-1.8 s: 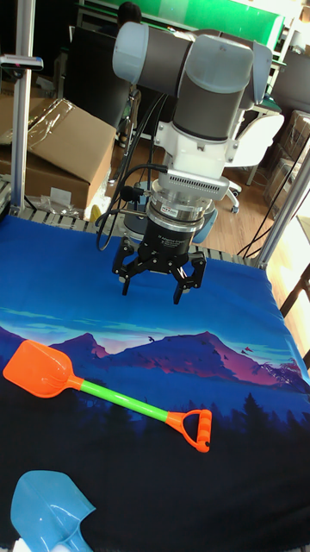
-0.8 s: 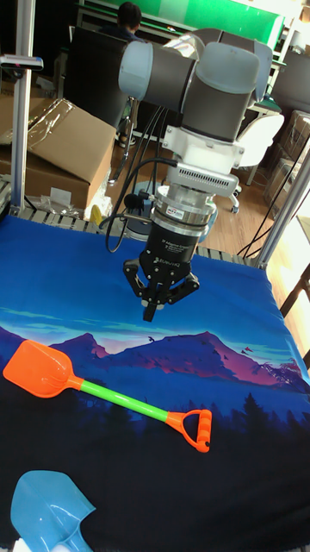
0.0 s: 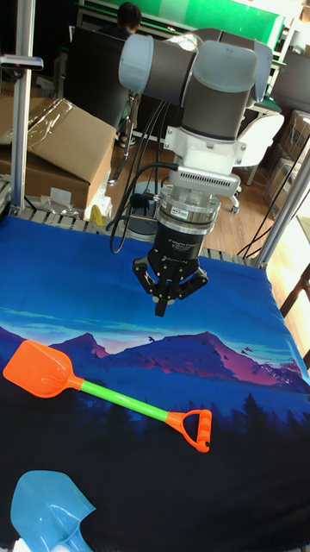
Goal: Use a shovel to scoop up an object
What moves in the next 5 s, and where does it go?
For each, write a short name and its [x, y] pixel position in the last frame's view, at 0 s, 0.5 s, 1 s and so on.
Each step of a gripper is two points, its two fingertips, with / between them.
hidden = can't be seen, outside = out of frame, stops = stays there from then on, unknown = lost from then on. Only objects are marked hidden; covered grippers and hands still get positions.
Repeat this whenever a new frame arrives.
black two-finger gripper: [157, 315]/[161, 316] [156, 313]/[161, 314] [156, 312]/[160, 313] [155, 311]/[159, 312] [154, 309]/[158, 310] [140, 306]/[144, 306] [134, 315]/[137, 314] [137, 332]/[139, 329] [144, 346]/[146, 342] [147, 355]/[150, 342] [148, 363]/[153, 340]

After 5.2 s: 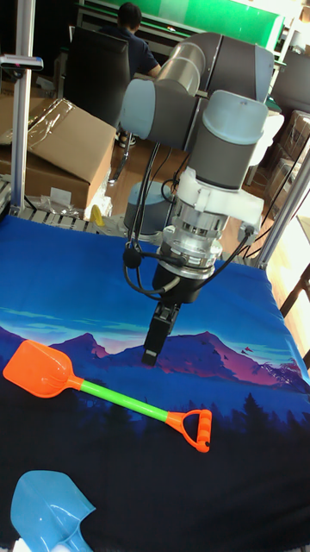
black two-finger gripper: [148, 365]/[154, 340] [149, 371]/[155, 345] [151, 378]/[157, 350] [152, 380]/[158, 351] [152, 379]/[158, 350] [153, 377]/[159, 349] [153, 387]/[159, 358] [152, 404]/[158, 374] [152, 415]/[157, 385] [149, 421]/[155, 392] [149, 423]/[155, 397]

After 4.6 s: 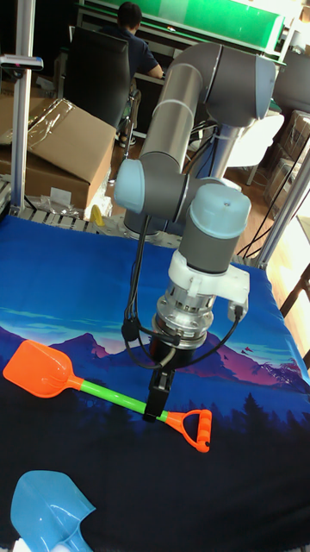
orange toy shovel with green shaft: [107, 394] [107, 394] [107, 394] [107, 394] [107, 393] [107, 393] [111, 389] [115, 386] [117, 384] [118, 382] [119, 379]
black two-finger gripper: [149, 421]/[155, 392] [149, 423]/[155, 398] [150, 425]/[155, 405] [151, 423]/[155, 406] [151, 421]/[154, 407] [152, 419]/[154, 409] [154, 417]/[157, 407] [157, 415]/[160, 405] [159, 412]/[162, 401] [162, 407]/[164, 397] [165, 403]/[167, 392]

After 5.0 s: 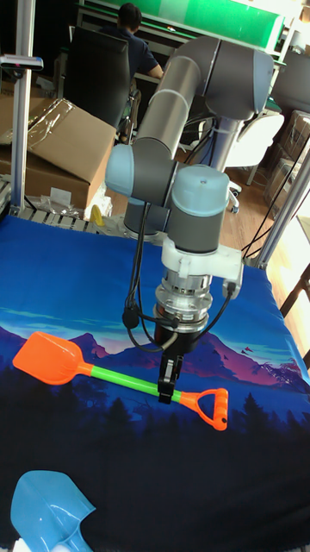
orange toy shovel with green shaft: [119, 379] [110, 377] [102, 374] [93, 372] [85, 368] [85, 366] [87, 364] [90, 362] [93, 361] [93, 361] [83, 357]
black two-finger gripper: [165, 403]/[167, 392] [156, 400]/[158, 389] [148, 397]/[150, 386] [139, 393]/[141, 383] [130, 388]/[132, 378] [131, 384]/[132, 373] [132, 381]/[134, 371] [132, 379]/[134, 369] [133, 379]/[136, 369] [134, 378]/[136, 368] [126, 371]/[128, 362]

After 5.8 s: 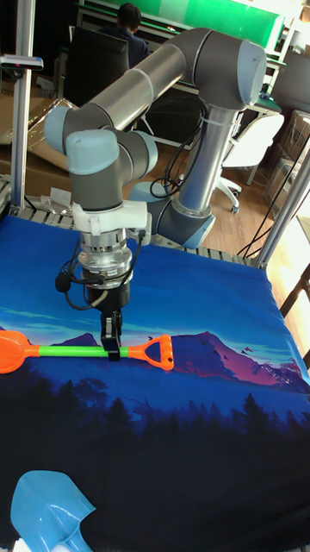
orange toy shovel with green shaft: [66, 352] [56, 347] [48, 342] [49, 339] [49, 337] [47, 335] [46, 333] [44, 332] [41, 330] [39, 329] [38, 327]
black two-finger gripper: [114, 360]/[115, 351] [103, 356]/[104, 347] [94, 352]/[96, 343] [95, 348]/[97, 339] [94, 345]/[96, 336] [93, 342]/[94, 333] [91, 340]/[93, 331] [89, 338]/[91, 330] [86, 337]/[88, 329] [83, 337]/[86, 328] [82, 335]/[85, 326]

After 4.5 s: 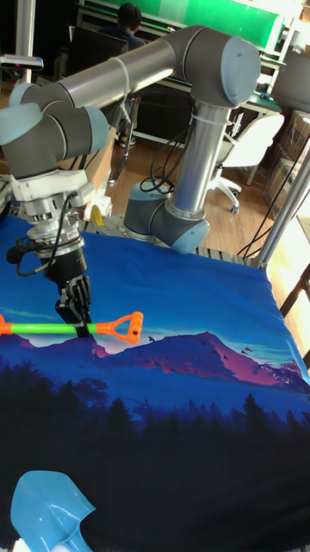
orange toy shovel with green shaft: [39, 329] [38, 327] [35, 325] [35, 324] [36, 323] [38, 322] [43, 323] [44, 323] [45, 323] [44, 323] [39, 322]
black two-finger gripper: [83, 337]/[86, 328] [82, 335]/[85, 326] [80, 333]/[83, 325] [79, 332]/[82, 324] [80, 331]/[83, 323] [82, 331]/[85, 322] [88, 330]/[90, 321] [89, 329]/[91, 320] [90, 328]/[92, 320] [89, 328]/[91, 319] [84, 328]/[86, 320]

